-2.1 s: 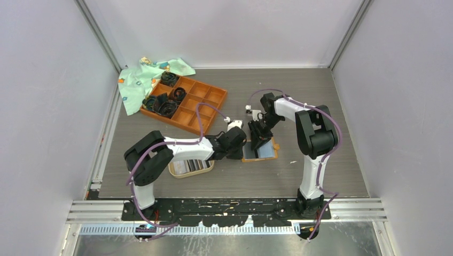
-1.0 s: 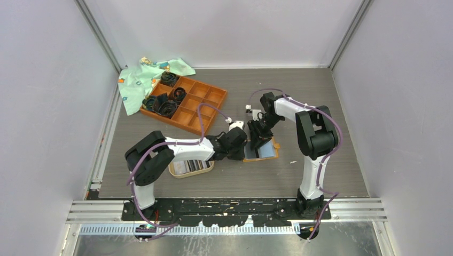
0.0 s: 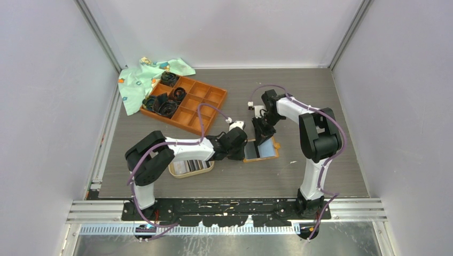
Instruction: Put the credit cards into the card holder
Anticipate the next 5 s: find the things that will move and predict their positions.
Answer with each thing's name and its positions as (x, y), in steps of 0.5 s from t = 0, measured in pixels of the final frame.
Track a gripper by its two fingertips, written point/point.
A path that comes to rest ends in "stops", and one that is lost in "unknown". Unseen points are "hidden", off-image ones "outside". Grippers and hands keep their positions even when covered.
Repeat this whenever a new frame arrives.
robot's left gripper: (241, 156)/(244, 156) (241, 156)/(245, 157) (241, 156)/(244, 157) (233, 157)/(237, 158) (214, 142)/(226, 148) (185, 150)/(199, 154) (167, 157)/(181, 156) (164, 163)/(175, 160) (169, 164)/(175, 162) (175, 162)/(179, 161) (172, 164)/(178, 162)
robot's right gripper: (257, 145)/(258, 145) (255, 147)/(256, 147) (255, 146)/(256, 146) (254, 137)/(256, 137) (251, 128)/(262, 114) (229, 152)/(234, 139) (203, 154)/(209, 147) (192, 157)/(203, 152) (193, 155)/(205, 151) stops

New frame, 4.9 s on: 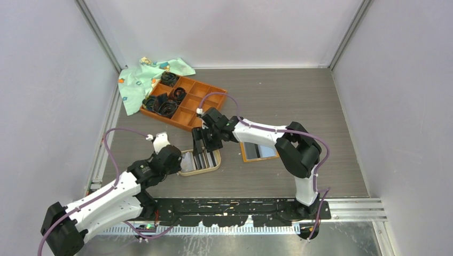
robot's left gripper: (172, 164)/(179, 162) (172, 166)/(178, 165) (176, 164)/(180, 163) (177, 164)/(179, 163) (178, 164)/(179, 164) (180, 163)/(181, 163) stops
robot's right gripper: (194, 154)/(207, 151) (195, 155)/(207, 152) (198, 155)/(210, 152) (197, 156)/(210, 153) (194, 156)/(206, 155) (195, 155)/(203, 155) (197, 157)/(206, 157) (195, 157)/(203, 157) (202, 157)/(208, 157) (204, 157)/(210, 156) (201, 154)/(206, 155)

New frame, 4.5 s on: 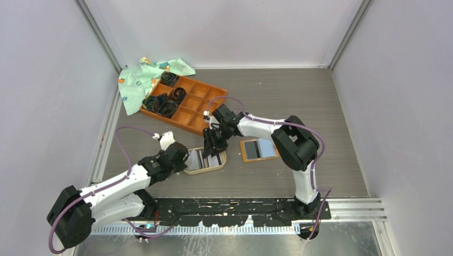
white credit card with black stripe: (213, 158) (214, 158) (214, 158) (215, 158) (215, 157) (215, 157) (215, 156) (217, 153) (218, 150) (222, 146) (222, 146)
robot's left gripper: (182, 163)/(183, 162) (182, 163)/(183, 162) (184, 162)/(185, 162) (184, 162)/(185, 162) (184, 163)/(186, 163) (183, 164)/(185, 163) (183, 163)/(185, 162) (185, 159)/(191, 158) (194, 155)/(203, 156) (203, 148)/(211, 152) (215, 146)/(219, 149)
robot's right gripper: (204, 157)/(210, 156) (201, 154)/(206, 155) (201, 156)/(207, 156) (204, 154)/(209, 155) (207, 152)/(210, 153) (210, 152)/(213, 153) (213, 150)/(214, 150) (216, 145)/(216, 145) (216, 143)/(216, 143) (224, 137)/(224, 137) (224, 139)/(224, 139)

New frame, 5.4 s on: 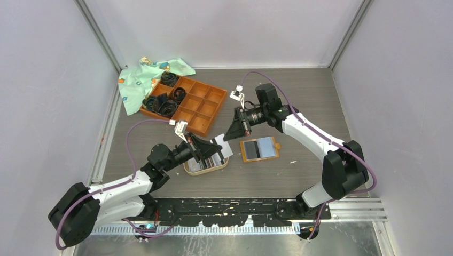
white credit card with black stripe: (222, 146) (222, 148) (224, 150) (223, 150) (222, 149) (235, 145) (248, 145) (250, 144) (250, 148) (249, 154) (246, 151)
robot's left gripper: (221, 146)/(221, 146) (220, 145)/(220, 145) (217, 144)/(218, 146) (222, 150)/(222, 150) (219, 146)/(219, 146) (231, 150)/(232, 150) (248, 141)/(248, 141) (249, 141)/(250, 141) (249, 146)/(250, 146) (248, 154)/(248, 154) (245, 149)/(245, 149)
robot's right gripper: (224, 139)/(224, 139) (225, 146)/(225, 144) (226, 155)/(226, 155) (227, 156)/(227, 156) (236, 153)/(236, 147) (261, 152)/(264, 134) (267, 142)/(274, 133) (267, 143)/(275, 139) (264, 146)/(269, 143) (262, 146)/(267, 144) (263, 139)/(268, 134)

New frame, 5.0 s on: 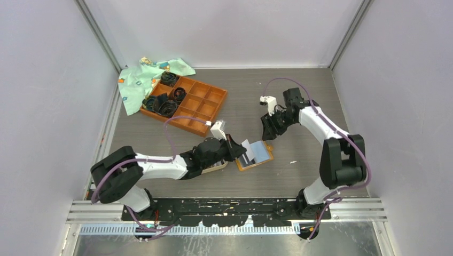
beige oval card tray: (206, 160) (206, 160) (205, 160) (201, 159) (197, 158) stops
white credit card with black stripe: (246, 151) (219, 151) (200, 153) (212, 158) (228, 160) (242, 160) (245, 156) (246, 153) (246, 153) stops
robot's left gripper: (245, 149)/(245, 149) (218, 150)/(218, 150) (194, 151)/(195, 151) (201, 154)/(201, 155) (226, 157)/(227, 157) (241, 156)/(241, 157) (242, 154)/(242, 154) (244, 151)/(244, 151) stops
robot's right gripper: (263, 139)/(268, 134) (241, 150)/(243, 146) (229, 163)/(230, 158) (224, 158)/(225, 153) (259, 136)/(261, 128) (266, 144)/(268, 138) (268, 145)/(271, 139) (266, 151)/(270, 146) (267, 153)/(271, 147) (267, 155)/(271, 150) (268, 157)/(271, 151)

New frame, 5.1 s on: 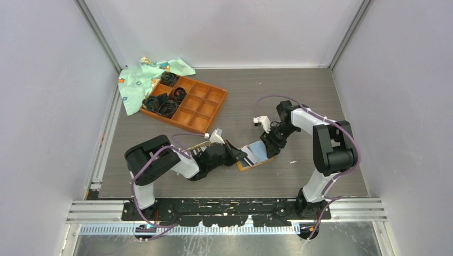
robot's right gripper: (268, 157)/(271, 152) (268, 158)/(271, 153) (268, 158)/(271, 153) (268, 157)/(271, 153) (268, 157)/(271, 153) (268, 157)/(271, 153) (266, 155)/(270, 150) (262, 154)/(264, 145) (246, 163)/(246, 162) (247, 159)/(246, 158) (249, 158)/(249, 157)

